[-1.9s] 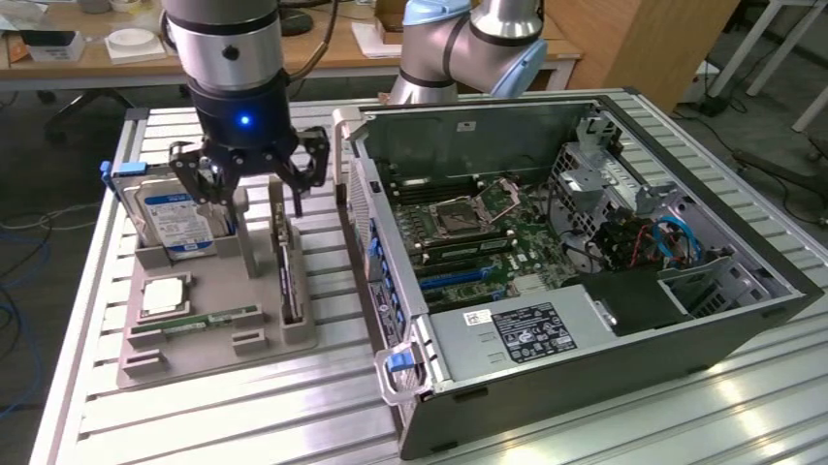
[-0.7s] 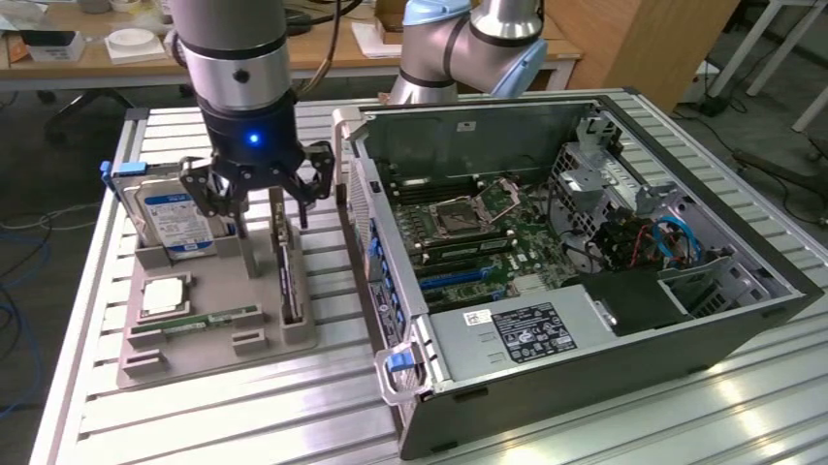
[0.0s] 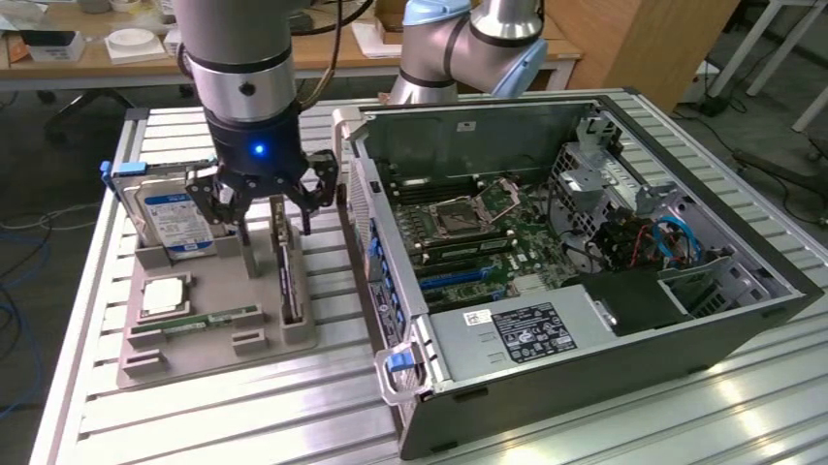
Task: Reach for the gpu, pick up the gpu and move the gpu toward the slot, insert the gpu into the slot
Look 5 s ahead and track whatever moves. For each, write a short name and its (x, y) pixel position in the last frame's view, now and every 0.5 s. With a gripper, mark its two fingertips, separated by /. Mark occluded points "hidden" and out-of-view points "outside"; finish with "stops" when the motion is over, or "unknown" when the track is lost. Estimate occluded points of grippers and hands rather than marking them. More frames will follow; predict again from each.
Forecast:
gripper: (304, 232)/(250, 241) (305, 236)/(251, 246) (306, 240)/(253, 250) (307, 246)/(254, 255) (308, 250)/(255, 259) (308, 254)/(256, 263) (309, 258)/(257, 268) (309, 262)/(258, 271) stops

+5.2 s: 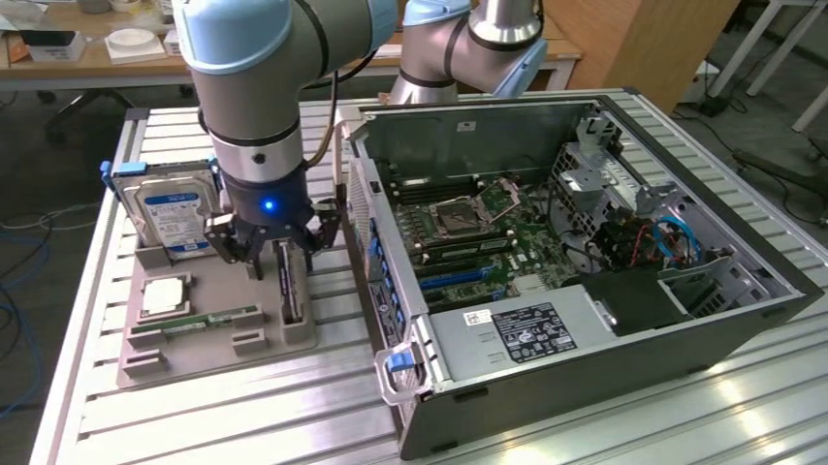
gripper: (307, 268)/(262, 275) (300, 270)/(270, 275) (300, 270)/(271, 275) (297, 271)/(273, 275) stops

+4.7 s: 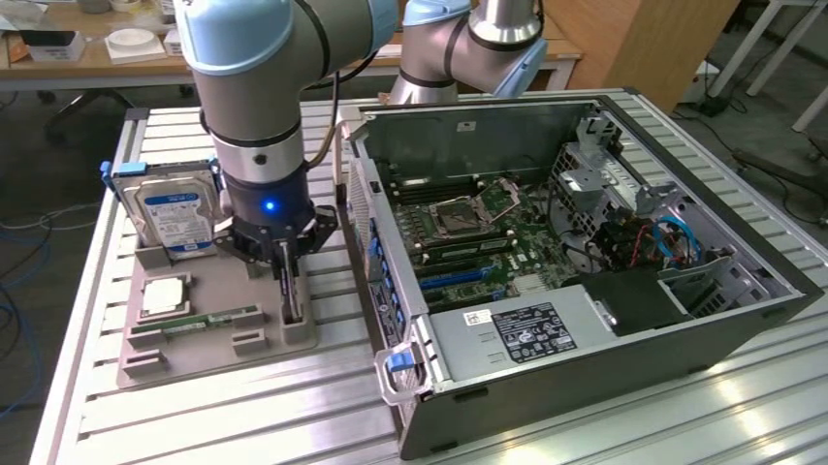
graphics card: (287, 266) (287, 266) (286, 264) (285, 261) (284, 256) (284, 252) (282, 246) (281, 241) (280, 236) (279, 230) (278, 224)
gripper: (293, 273)/(279, 275) (293, 273)/(279, 275) (293, 270)/(279, 272) (292, 266)/(278, 268) (291, 260)/(277, 262) (290, 255)/(276, 257) (290, 250)/(275, 252) (289, 245)/(274, 247) (288, 239)/(273, 241) (287, 234)/(272, 236) (286, 228)/(271, 230)

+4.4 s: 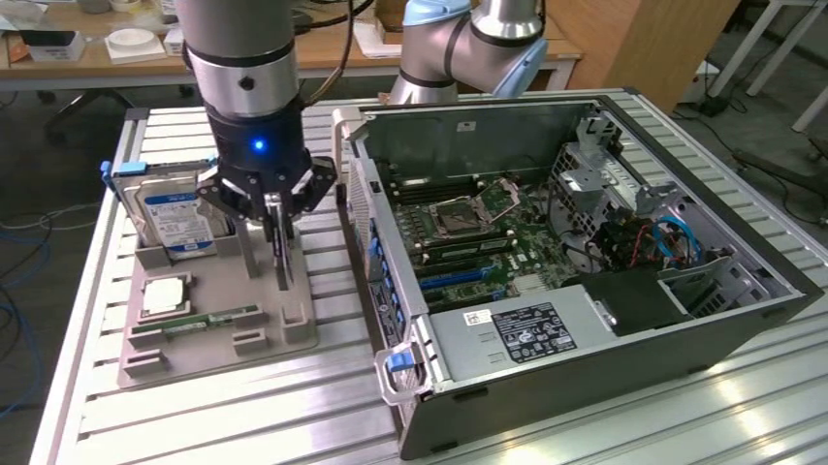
graphics card: (279, 231) (279, 225) (278, 219) (277, 213) (276, 207) (275, 199) (273, 192) (271, 185) (271, 178) (269, 171) (267, 162)
gripper: (287, 235)/(272, 237) (286, 229)/(271, 231) (286, 223)/(270, 225) (285, 217)/(269, 219) (284, 211)/(267, 212) (282, 203)/(266, 205) (281, 196)/(265, 198) (280, 189)/(263, 191) (279, 183)/(262, 184) (278, 176)/(261, 177) (277, 167)/(259, 169)

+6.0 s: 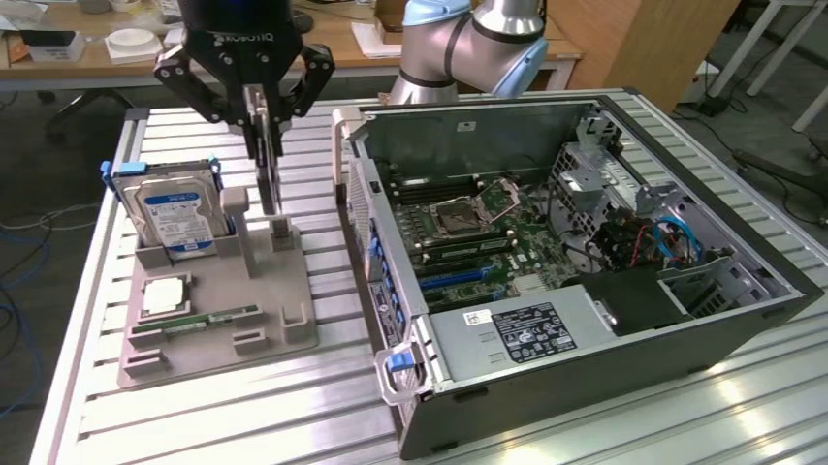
graphics card: (264, 149) (267, 147) (271, 146) (274, 145) (283, 144) (295, 143) (307, 142) (317, 142) (327, 141) (337, 141) (346, 140)
gripper: (275, 152)/(256, 154) (274, 150)/(256, 152) (276, 150)/(258, 151) (283, 149)/(264, 151) (293, 148)/(275, 150) (305, 147)/(287, 149) (315, 147)/(297, 148) (324, 146)/(306, 147) (333, 145)/(315, 147) (341, 145)/(324, 146) (349, 144)/(332, 146)

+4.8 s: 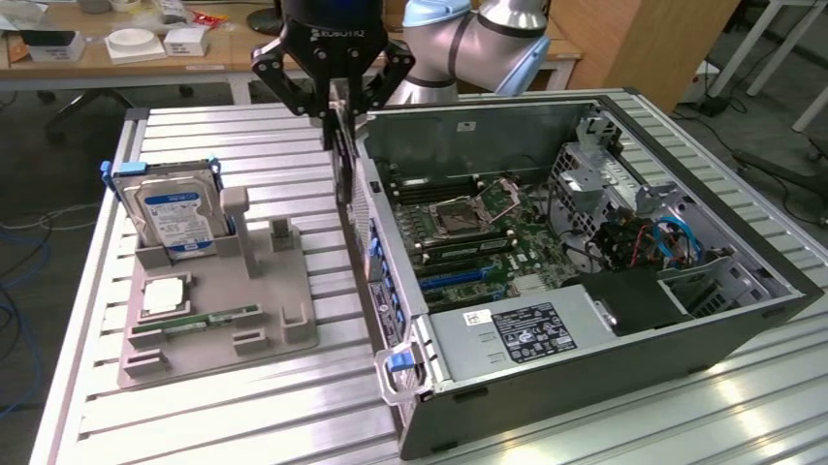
graphics card: (343, 141) (351, 140) (359, 139) (366, 139) (374, 138) (381, 138) (389, 138) (397, 138) (404, 138) (413, 138) (422, 138)
gripper: (346, 144)/(329, 146) (354, 144)/(337, 145) (360, 143)/(343, 145) (367, 143)/(351, 144) (375, 142)/(359, 144) (383, 142)/(367, 143) (390, 141)/(374, 143) (396, 140)/(381, 142) (404, 140)/(388, 142) (411, 140)/(396, 142) (421, 139)/(406, 141)

